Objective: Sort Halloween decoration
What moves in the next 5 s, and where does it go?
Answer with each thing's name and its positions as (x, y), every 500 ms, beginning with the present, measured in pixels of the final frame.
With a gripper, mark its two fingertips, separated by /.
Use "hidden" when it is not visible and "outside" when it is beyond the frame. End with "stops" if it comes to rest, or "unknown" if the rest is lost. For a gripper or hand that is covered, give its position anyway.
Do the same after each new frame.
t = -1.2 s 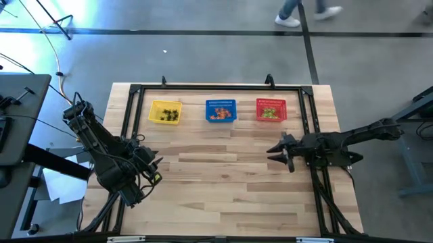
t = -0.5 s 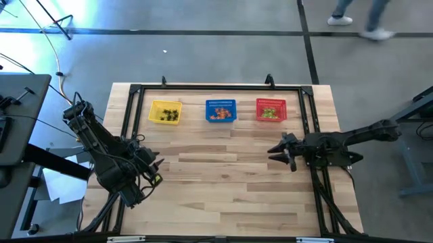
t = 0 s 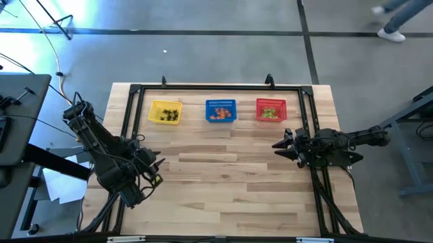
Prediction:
robot's left gripper: (161, 153)/(165, 158) (169, 162)/(172, 168) (189, 188)/(190, 195) (183, 182)/(181, 189) (167, 173)/(164, 180) (160, 174)/(156, 180) (155, 183)/(149, 188) (159, 177)/(154, 182) (161, 169)/(156, 174) (166, 159)/(162, 164) (166, 159)/(162, 164)

